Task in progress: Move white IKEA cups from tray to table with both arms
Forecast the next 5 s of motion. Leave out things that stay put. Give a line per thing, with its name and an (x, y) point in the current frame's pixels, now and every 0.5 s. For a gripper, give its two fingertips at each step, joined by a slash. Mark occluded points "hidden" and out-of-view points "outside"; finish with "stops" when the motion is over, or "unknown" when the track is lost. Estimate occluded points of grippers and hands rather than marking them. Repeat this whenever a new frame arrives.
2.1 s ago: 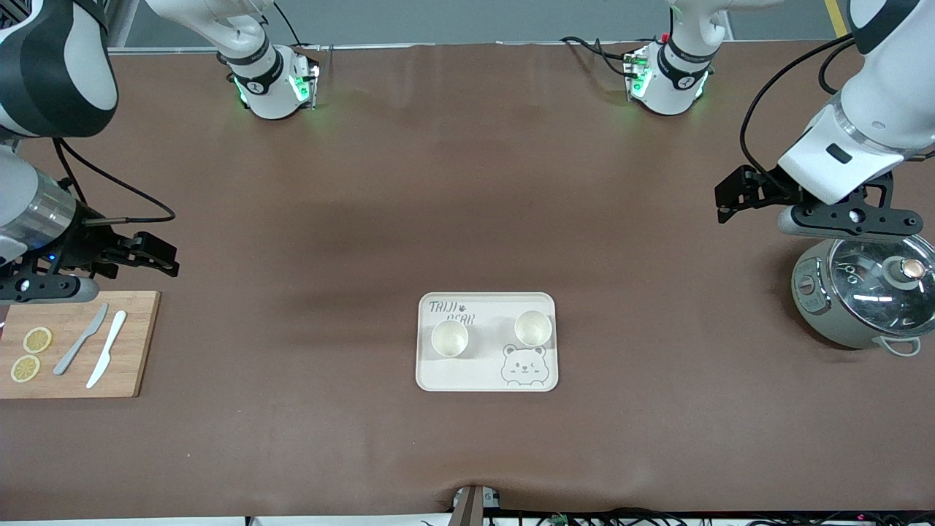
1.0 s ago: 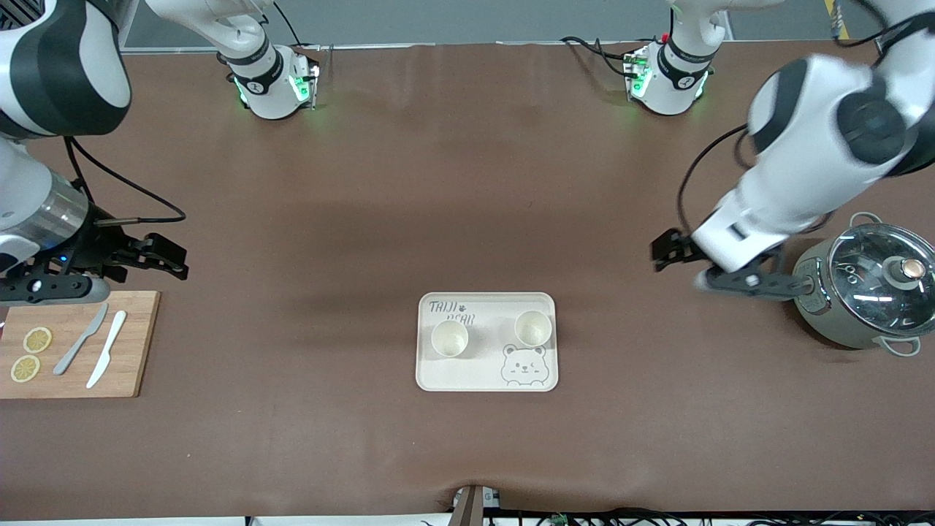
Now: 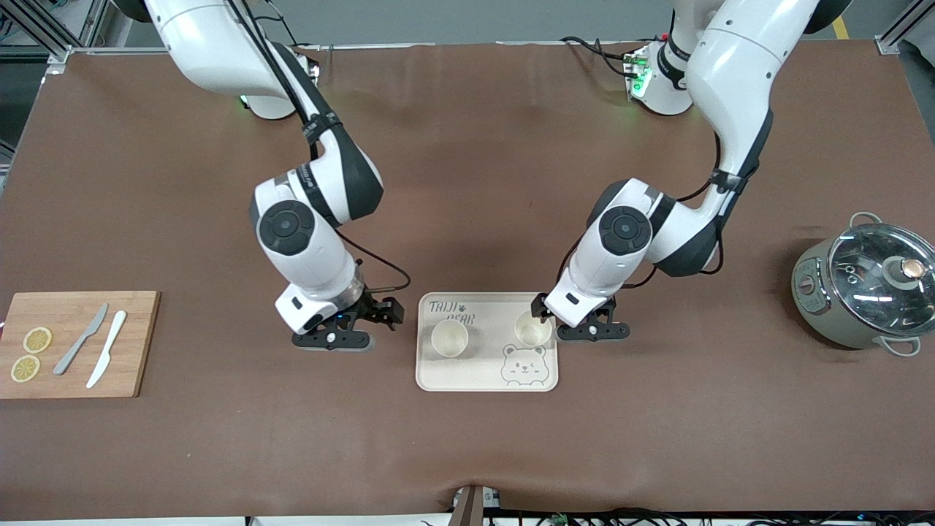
white cup: (450, 338) (450, 338) (450, 338) (450, 338) (450, 338) (450, 338) (450, 337) (448, 337) (406, 338) (302, 328) (212, 314)
white cup: (533, 327) (533, 327) (533, 327) (533, 327) (535, 336) (549, 330) (588, 297) (626, 277) (654, 275) (675, 278) (672, 278)
robot's left gripper: (542, 319)/(584, 318) (528, 323)/(568, 323) (525, 329)/(565, 329) (534, 341)/(558, 340) (546, 343)/(547, 343) (558, 335)/(559, 335) (605, 296)/(607, 296) (642, 280)/(644, 280) (669, 282)/(670, 282) (688, 284)/(689, 284) (685, 283)/(686, 283)
robot's right gripper: (349, 325)/(393, 326) (384, 324)/(426, 325) (402, 326)/(443, 326) (405, 331)/(445, 331) (408, 335)/(448, 335) (414, 336)/(453, 336) (422, 339)/(448, 339) (435, 340)/(436, 340) (411, 348)/(412, 349) (250, 321)/(252, 321) (196, 321)/(198, 321)

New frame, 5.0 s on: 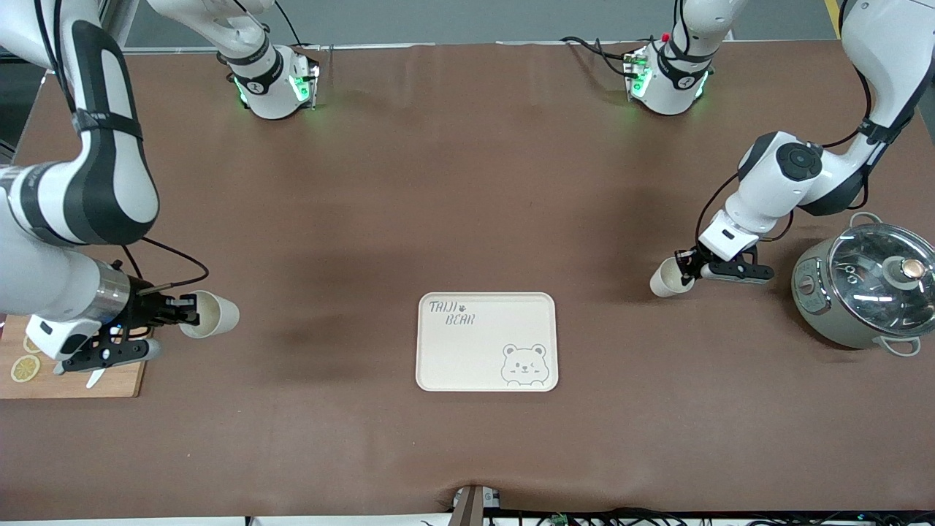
white cup: (210, 314) (234, 320) (243, 322) stops
white cup: (672, 278) (690, 283) stops
robot's left gripper: (685, 283)/(687, 283) (701, 290)/(703, 290) (700, 291)/(702, 292) (690, 288)/(718, 291) (678, 278)/(719, 280) (705, 282)/(750, 280) (738, 304)/(785, 299) (748, 321)/(799, 314) (731, 306)/(785, 299) (781, 258)/(840, 254) (801, 253)/(862, 254)
robot's right gripper: (196, 322)/(198, 321) (221, 326)/(223, 326) (230, 328)/(232, 327) (231, 333)/(232, 332) (226, 336)/(236, 334) (161, 328)/(202, 318) (58, 256)/(115, 250) (44, 248)/(102, 244) stops

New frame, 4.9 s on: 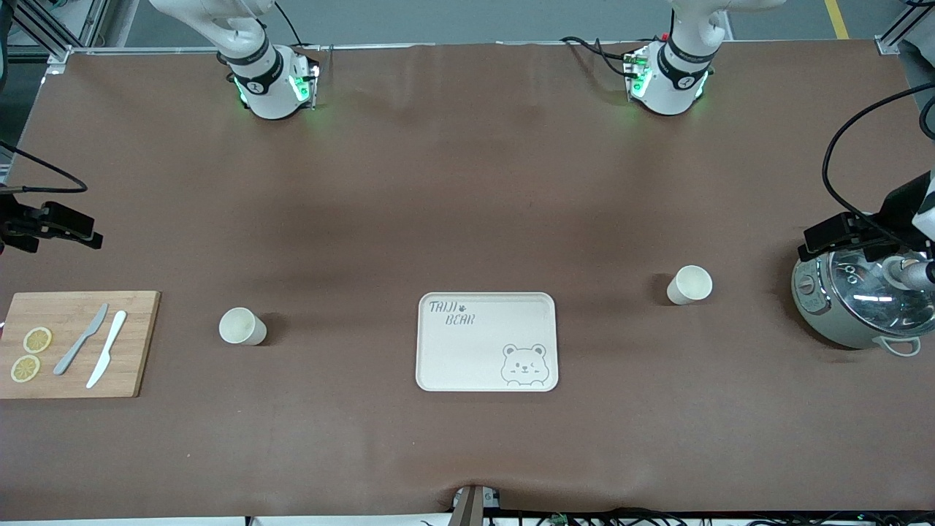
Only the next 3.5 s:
robot's left gripper: (802, 256)/(862, 256) (774, 191)/(837, 194) (787, 215)/(851, 220) (802, 268)/(863, 272) (812, 267)/(877, 274) (800, 259)/(862, 266) (789, 254)/(851, 262) (789, 254)/(851, 262)
robot's right gripper: (42, 248)/(101, 244) (45, 249)/(103, 245) (48, 249)/(106, 244) (57, 249)/(115, 244) (52, 248)/(110, 243) (64, 219)/(118, 216) (74, 208)/(126, 204) (74, 209)/(127, 205)

